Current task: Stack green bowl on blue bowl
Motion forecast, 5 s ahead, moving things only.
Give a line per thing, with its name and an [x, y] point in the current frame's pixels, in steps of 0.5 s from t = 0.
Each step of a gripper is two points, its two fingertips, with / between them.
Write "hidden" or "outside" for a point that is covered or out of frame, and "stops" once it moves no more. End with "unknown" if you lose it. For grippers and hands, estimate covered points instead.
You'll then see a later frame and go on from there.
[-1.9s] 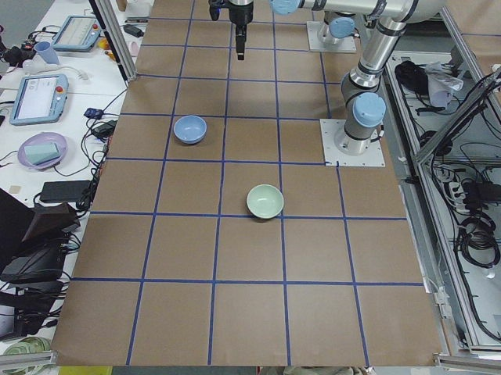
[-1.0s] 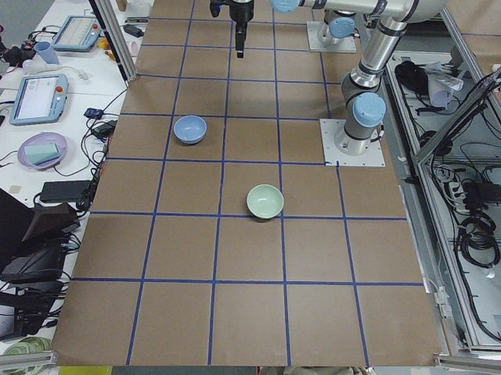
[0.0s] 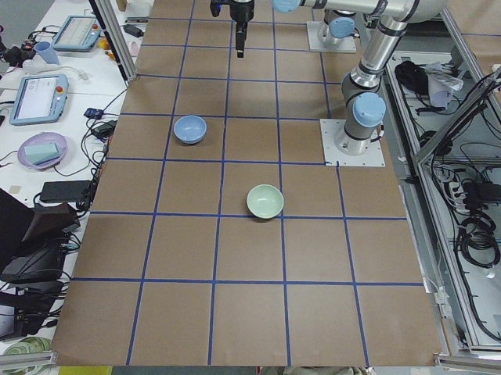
robot's left gripper: [240, 58]/[242, 43] [237, 73]/[238, 56] [237, 115]/[238, 95] [244, 162]/[246, 139] [257, 200]/[259, 176] [265, 223]/[265, 199] [267, 226]/[266, 203] [268, 227]/[267, 205] [269, 228]/[269, 206] [269, 223]/[269, 210] [269, 219]/[269, 215]

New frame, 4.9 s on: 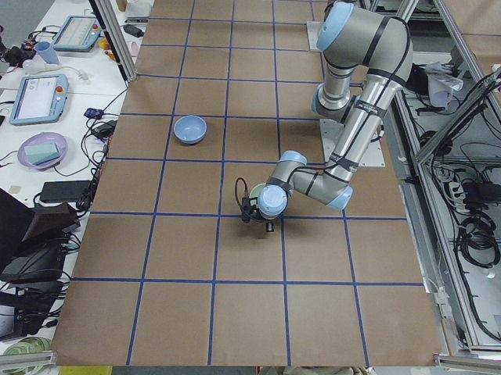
green bowl: [267, 200] [267, 200] [266, 198] [262, 193] [246, 172] [224, 144] [202, 116] [196, 119] [189, 122] [188, 125] [189, 127]
robot's left gripper: [269, 218]/[269, 215] [269, 218]/[269, 215] [268, 218]/[268, 215] [266, 214]/[266, 211] [248, 196]/[248, 193] [220, 159]/[220, 157] [205, 130]/[204, 128] [191, 131]/[191, 128] [188, 134]/[187, 132] stops

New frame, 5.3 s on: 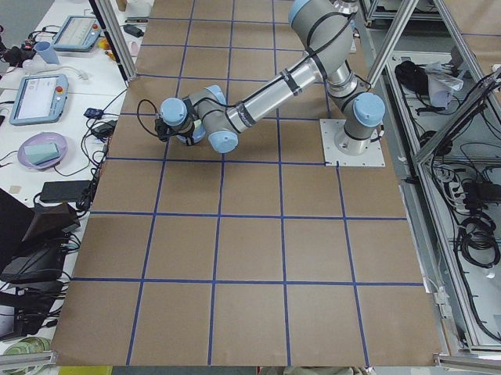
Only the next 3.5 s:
robot's left gripper: [191, 136]/[190, 134] [193, 138]/[191, 132] [193, 139]/[188, 119] [196, 116]/[192, 97] [209, 83]/[207, 66] [225, 56]/[225, 40] [237, 51]/[237, 35] [238, 53]/[238, 38]

